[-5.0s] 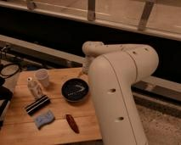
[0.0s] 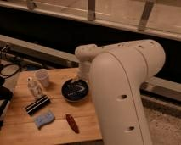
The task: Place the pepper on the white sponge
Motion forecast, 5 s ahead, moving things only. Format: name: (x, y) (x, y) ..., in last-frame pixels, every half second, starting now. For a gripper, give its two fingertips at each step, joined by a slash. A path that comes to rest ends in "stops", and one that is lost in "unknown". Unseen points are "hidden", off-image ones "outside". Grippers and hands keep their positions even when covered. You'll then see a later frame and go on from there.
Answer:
robot's right gripper: (74, 84)/(94, 91) (73, 86)/(93, 92) (72, 87)/(93, 92) (71, 90)/(93, 94) (70, 93)/(92, 95) (69, 96)/(91, 96) (69, 98)/(91, 98) (68, 101)/(91, 100) (68, 105)/(90, 103) (66, 109)/(89, 106) (65, 112)/(88, 108)

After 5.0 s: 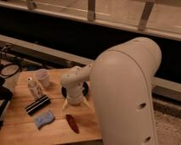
dark red pepper: (72, 124) (73, 124) (74, 125) (75, 126) (75, 127) (76, 127) (77, 128) (77, 129) stops
robot's right gripper: (65, 112)/(88, 108) (65, 113)/(88, 110) (66, 115)/(88, 112) (66, 117)/(88, 113) (66, 118)/(87, 114) (69, 118)/(84, 116) (74, 118)/(79, 117) (74, 116)/(76, 115) (73, 118)/(87, 116) (70, 122)/(89, 121) (66, 121)/(85, 120)

